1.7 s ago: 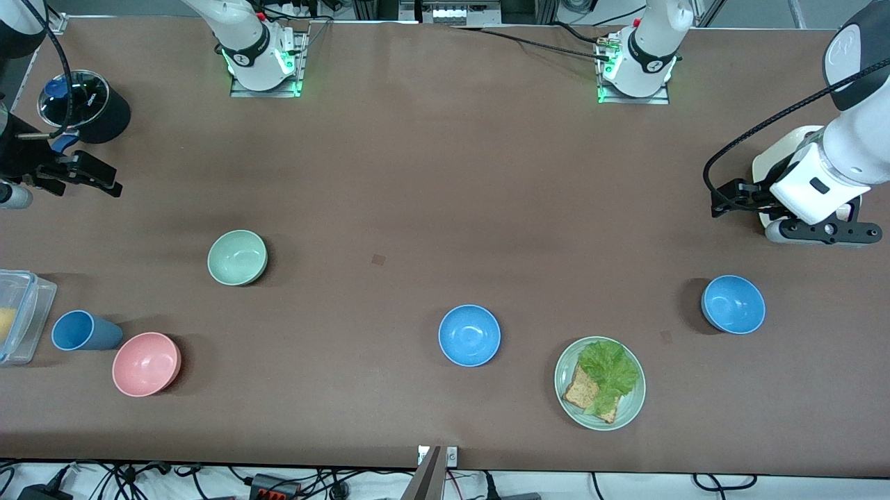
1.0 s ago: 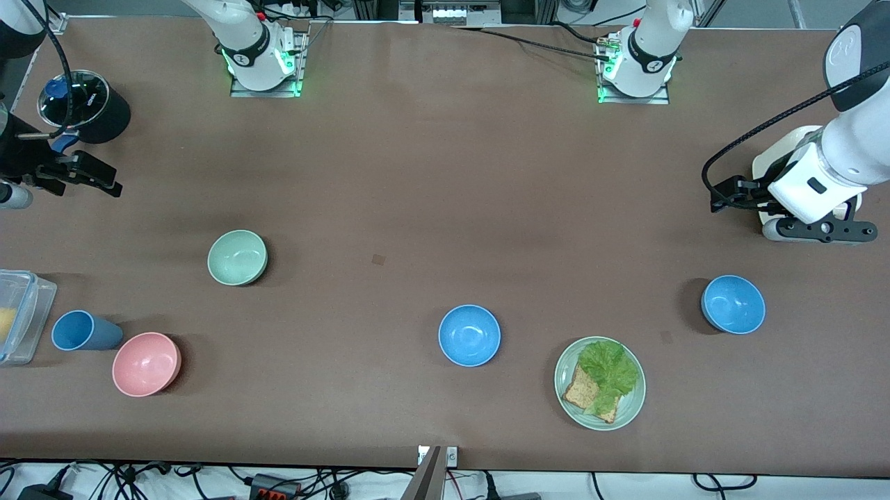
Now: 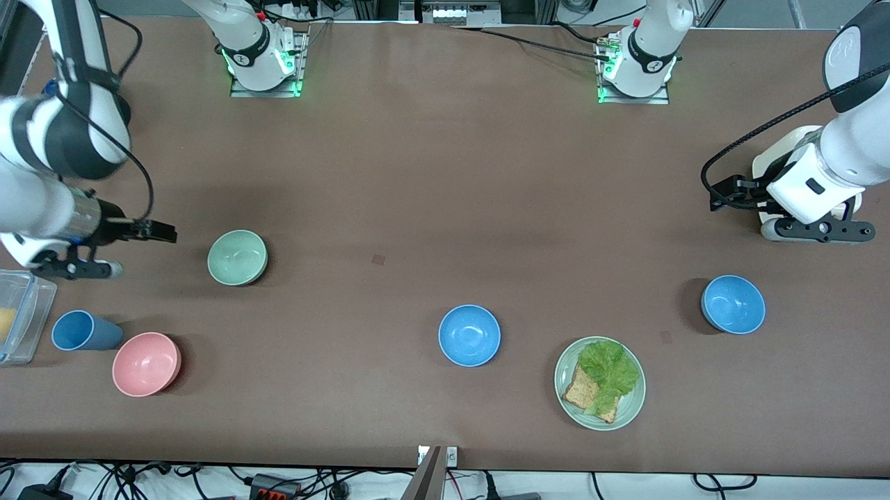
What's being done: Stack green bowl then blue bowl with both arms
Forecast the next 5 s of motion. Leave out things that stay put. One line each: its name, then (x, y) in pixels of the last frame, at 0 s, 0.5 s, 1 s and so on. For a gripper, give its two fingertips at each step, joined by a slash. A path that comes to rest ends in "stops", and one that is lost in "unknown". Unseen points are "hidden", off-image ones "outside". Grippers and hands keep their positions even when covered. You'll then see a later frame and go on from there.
green bowl: (236, 257) (236, 257) (236, 257) (267, 250) (335, 234) (403, 219) (439, 213) (445, 215) (451, 218) stops
blue bowl: (733, 304) (733, 304) (733, 304) (733, 304) (733, 304) (733, 304) (733, 304) (733, 304) (733, 304) (728, 299) (720, 290)
robot's left gripper: (713, 206)/(765, 209) (712, 204)/(764, 208) (711, 202)/(762, 206) (710, 200)/(762, 204) (710, 201)/(762, 204) (740, 220)/(789, 218) (728, 262)/(768, 259) (756, 285)/(796, 284) (743, 305)/(781, 305) (744, 307)/(767, 308) (751, 306)/(754, 306)
robot's right gripper: (129, 236)/(173, 238) (164, 251)/(203, 253) (183, 251)/(219, 253) (207, 250)/(217, 251) (256, 250)/(258, 250) (374, 216)/(376, 216) (419, 214)/(421, 214) (422, 218)/(438, 220) (319, 242)/(364, 249) (201, 259)/(247, 271) (91, 255)/(141, 261)

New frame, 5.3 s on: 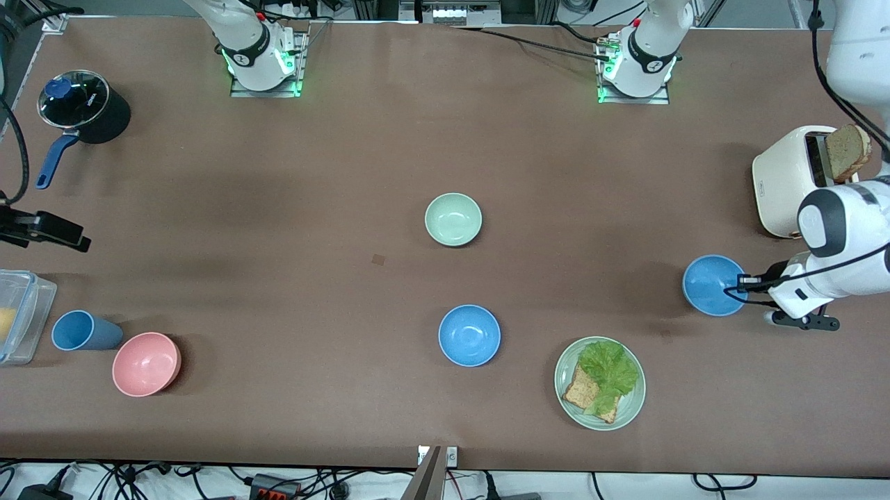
blue bowl: (715, 285) (646, 250) (578, 215) (529, 202) (495, 206) (461, 210) (453, 213) stops
robot's left gripper: (739, 289)/(741, 289) (706, 233)/(709, 234) (620, 196)/(623, 195) (529, 196)/(531, 196) (499, 203)/(501, 203) (487, 213)/(488, 213) (479, 217)/(481, 217) (488, 228)/(507, 228) (541, 245)/(563, 248) (591, 241)/(632, 252) (734, 204)/(785, 205)
robot's right gripper: (31, 241)/(86, 246) (33, 220)/(88, 224) (51, 191)/(103, 194) (52, 186)/(105, 190) stops

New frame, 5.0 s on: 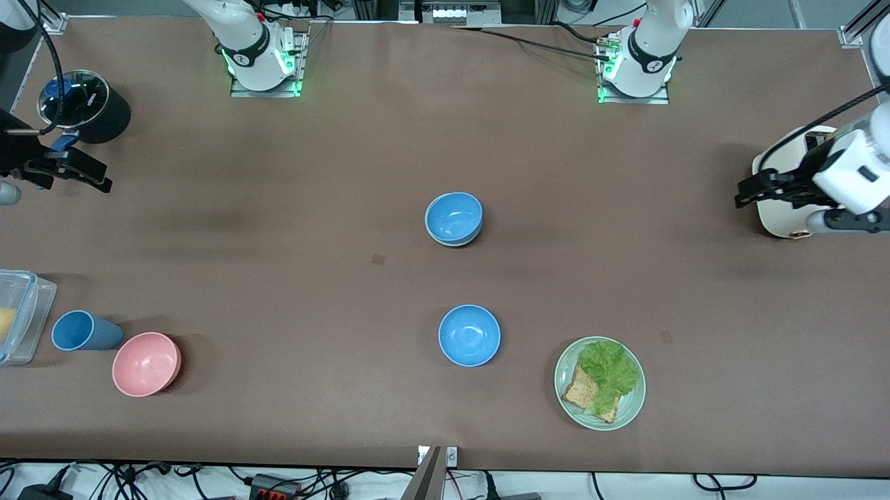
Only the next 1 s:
robot's left gripper: (737, 203)/(788, 204) (716, 200)/(767, 202) (720, 203)/(770, 204)

